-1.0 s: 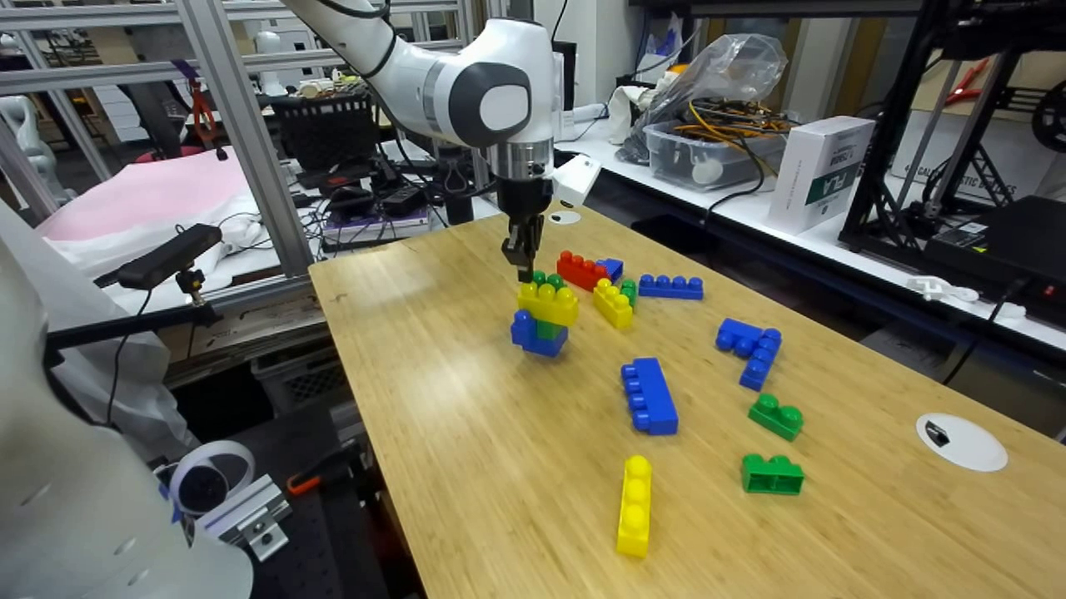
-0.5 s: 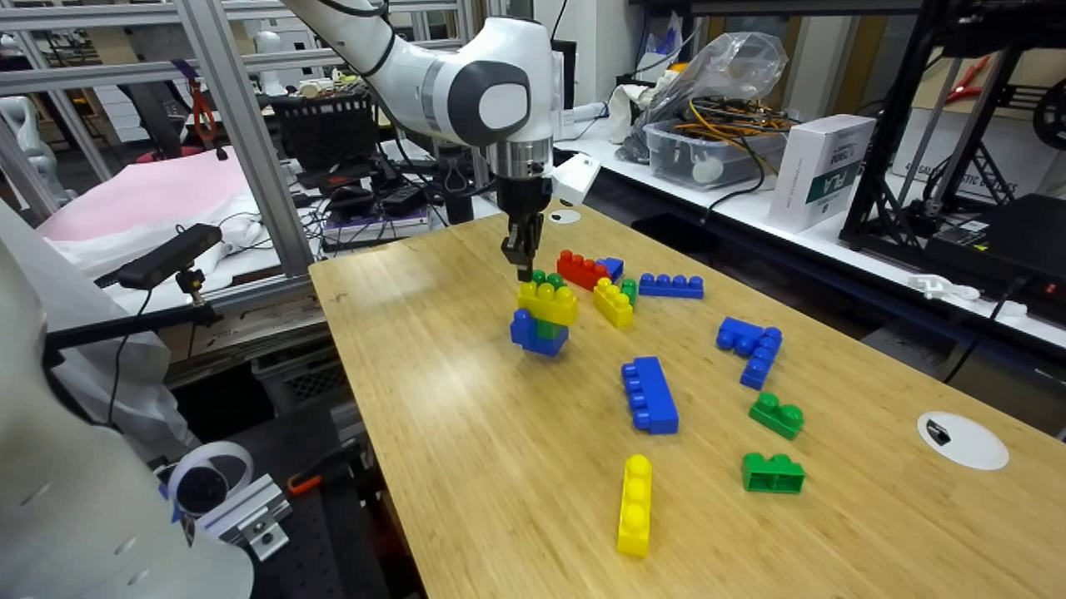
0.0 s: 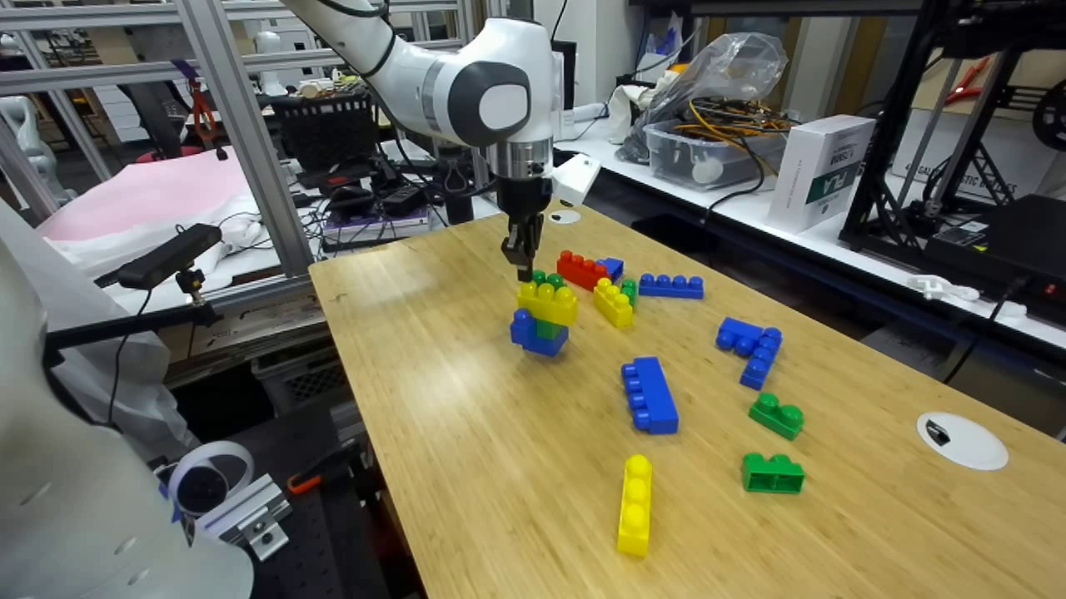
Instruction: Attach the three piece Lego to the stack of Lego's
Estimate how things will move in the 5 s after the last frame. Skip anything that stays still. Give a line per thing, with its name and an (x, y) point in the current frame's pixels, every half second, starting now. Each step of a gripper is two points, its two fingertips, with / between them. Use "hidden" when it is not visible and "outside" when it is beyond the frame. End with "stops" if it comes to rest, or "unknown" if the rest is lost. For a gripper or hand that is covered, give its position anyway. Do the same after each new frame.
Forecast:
gripper: (526, 279)/(526, 279) (526, 279)/(526, 279) (526, 279)/(526, 279) (526, 279)/(526, 279) (526, 279)/(526, 279) (526, 279)/(526, 279) (526, 279)/(526, 279) (526, 279)/(526, 279) (528, 275)/(524, 283) (532, 264)/(520, 286) (551, 207)/(539, 236)

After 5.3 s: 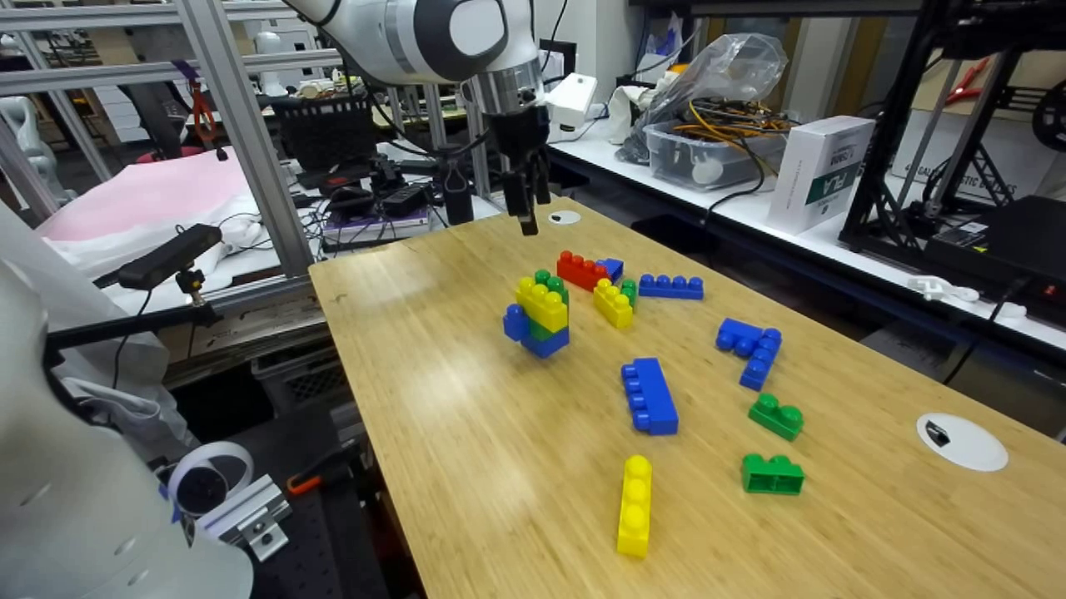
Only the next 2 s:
gripper: (544, 202)/(534, 231) (542, 195)/(535, 225) (568, 219)/(549, 251) (536, 273)/(510, 309) (538, 270)/(511, 306)

